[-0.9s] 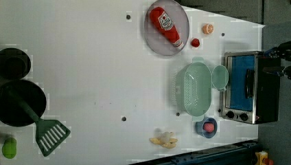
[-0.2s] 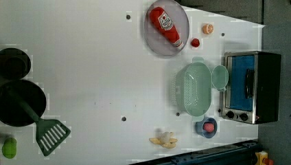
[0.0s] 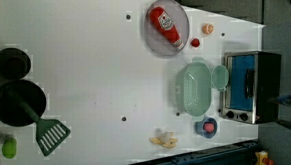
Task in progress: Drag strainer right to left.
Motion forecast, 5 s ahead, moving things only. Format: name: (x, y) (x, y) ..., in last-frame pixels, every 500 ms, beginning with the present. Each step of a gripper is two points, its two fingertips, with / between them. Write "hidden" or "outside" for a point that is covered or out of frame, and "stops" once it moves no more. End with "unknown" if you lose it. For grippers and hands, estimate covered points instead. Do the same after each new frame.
green oval strainer: (193, 89) (193, 89) (192, 90) (187, 93) (184, 93) (178, 92) (166, 92) (153, 91) (139, 90) (125, 89) (114, 92)
black robot gripper: (268, 100)/(276, 121) (204, 97)/(213, 116) (193, 82)/(197, 101) (178, 84)/(181, 102) (172, 83)/(174, 102) (167, 83)/(168, 102) (153, 83)/(154, 102) (138, 80)/(140, 100) (124, 77)/(125, 99) (108, 74)/(109, 97) (94, 80)/(97, 103)

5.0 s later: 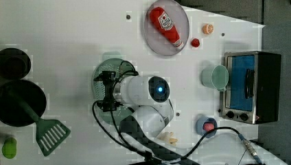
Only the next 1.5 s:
black robot gripper: (94, 80)/(96, 103) (102, 83)/(107, 107) (147, 66)/(160, 89) outside

